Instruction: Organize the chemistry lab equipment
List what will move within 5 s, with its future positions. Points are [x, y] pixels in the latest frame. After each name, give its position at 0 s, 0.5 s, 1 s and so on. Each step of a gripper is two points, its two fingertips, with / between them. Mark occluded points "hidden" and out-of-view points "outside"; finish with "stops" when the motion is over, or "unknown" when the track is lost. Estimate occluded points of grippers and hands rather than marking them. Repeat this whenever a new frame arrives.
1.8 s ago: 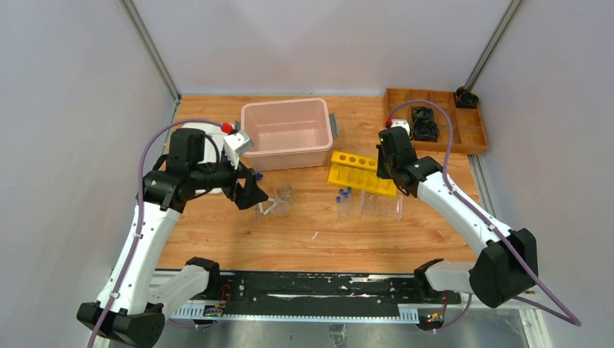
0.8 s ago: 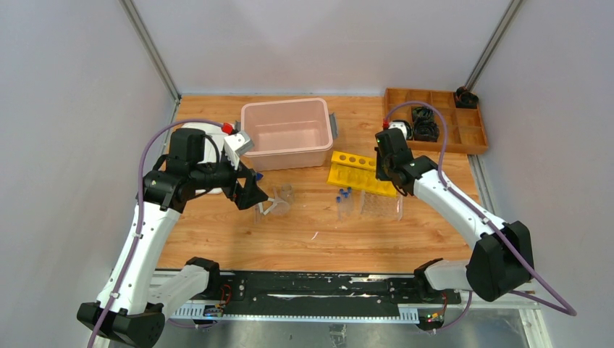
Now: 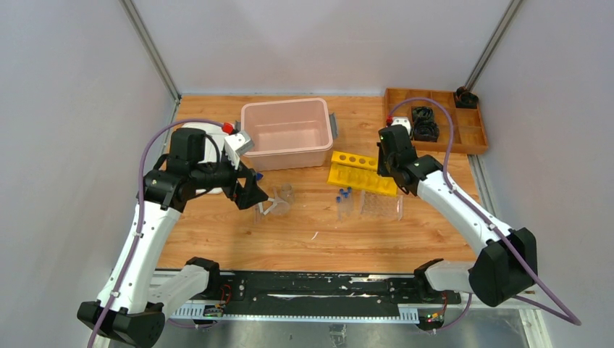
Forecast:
robot's right gripper: [384, 165]/[385, 165] [383, 159]/[385, 159] [384, 160]/[386, 160] [384, 164]/[385, 164] [383, 167]/[385, 167] [383, 169]/[384, 169] [385, 165]/[386, 165] [380, 172]/[382, 172] [387, 169]/[388, 169] [384, 166]/[393, 167] [365, 174]/[372, 174]

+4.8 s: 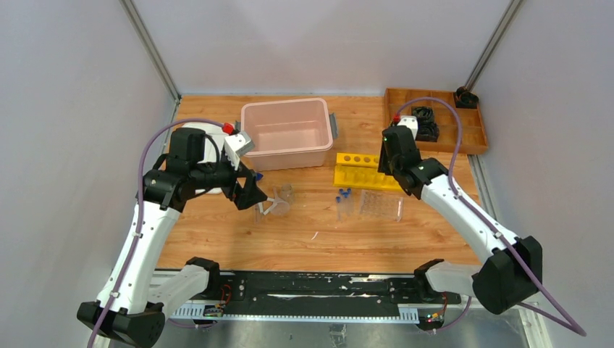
blue-capped test tube: [339, 209] [339, 209] [339, 209] [339, 209] [339, 209] [337, 208] [333, 206] [325, 198] [296, 172] [267, 173] [261, 179]
robot's left gripper: [252, 174]/[268, 196] [248, 174]/[266, 194] [247, 175]/[265, 195] [247, 175]/[265, 195] [248, 175]/[265, 195] [248, 175]/[265, 196] [248, 175]/[265, 196] [248, 176]/[265, 196] [256, 177]/[271, 194] [261, 182]/[271, 194] [264, 186]/[266, 188]
robot's right gripper: [384, 162]/[394, 163] [339, 202]/[344, 201] [333, 206]/[336, 205] [335, 202]/[339, 201] [336, 205]/[340, 204] [331, 204]/[335, 204] [325, 201]/[332, 200] [327, 196]/[327, 196] [290, 168]/[290, 168] [263, 165]/[263, 165] [259, 165]/[266, 163]

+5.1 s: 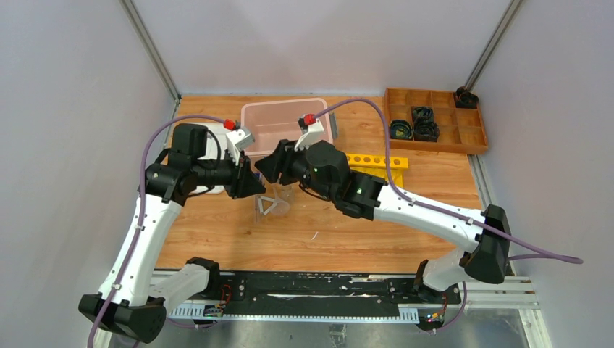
blue-capped test tube: [261, 181] [260, 178] [267, 178] [310, 181] [364, 201] stops
robot's left gripper: [264, 186]/[266, 188] [259, 187]/[261, 191] [257, 187]/[259, 190] [247, 175]/[264, 197] stops
robot's right gripper: [257, 162]/[268, 161] [255, 166]/[264, 164] [261, 169]/[262, 169] [325, 168]/[325, 167] [375, 179]/[376, 178] [371, 181]/[371, 180] [368, 186]/[369, 186] [367, 190]/[368, 189] [367, 189]/[374, 189] [359, 183]/[367, 182] [339, 202]/[346, 201]

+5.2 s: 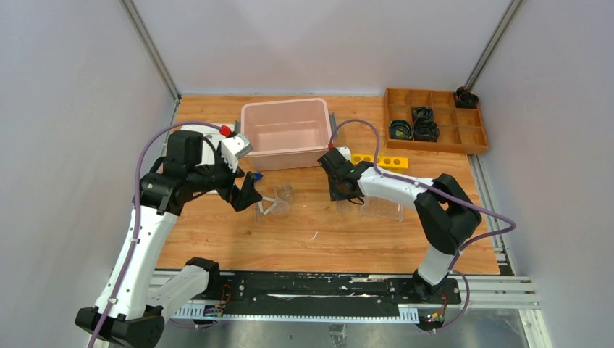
blue-capped test tube: [341, 205] [337, 204] [334, 203] [330, 202] [309, 192] [275, 175] [262, 164] [261, 168] [259, 176] hidden hidden
robot's left gripper: [245, 175]/[263, 196] [245, 174]/[262, 196] [245, 174]/[262, 196] [243, 174]/[262, 196] [243, 173]/[262, 194] [256, 169]/[271, 186] [266, 175]/[271, 182] [265, 180]/[267, 182] [260, 184]/[261, 187] [258, 184]/[260, 186] [246, 171]/[263, 194]
robot's right gripper: [336, 197]/[341, 196] [333, 195]/[336, 194] [329, 196]/[332, 196] [325, 196]/[328, 195] [315, 185]/[315, 185] [271, 166]/[271, 166] [261, 156]/[261, 156] [256, 151]/[265, 149] [255, 162]/[264, 159] [257, 170]/[258, 170] [334, 169]/[335, 169]

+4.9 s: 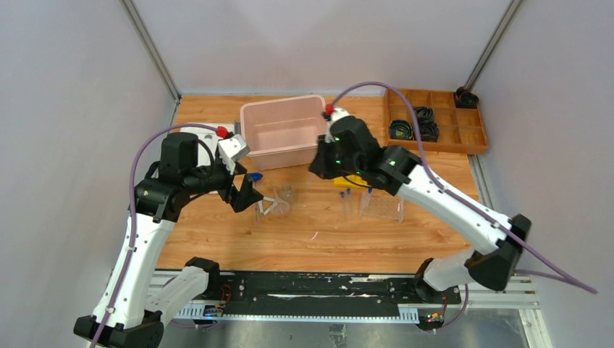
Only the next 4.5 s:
robot's right gripper: [311, 167]/[312, 167] [385, 191]/[386, 191] [382, 195]/[383, 195] [382, 194]/[383, 194] [382, 194]/[383, 194] [384, 196]/[385, 196] [379, 196]/[391, 197] [350, 186]/[360, 186] [335, 199]/[344, 198] [335, 199]/[339, 198]

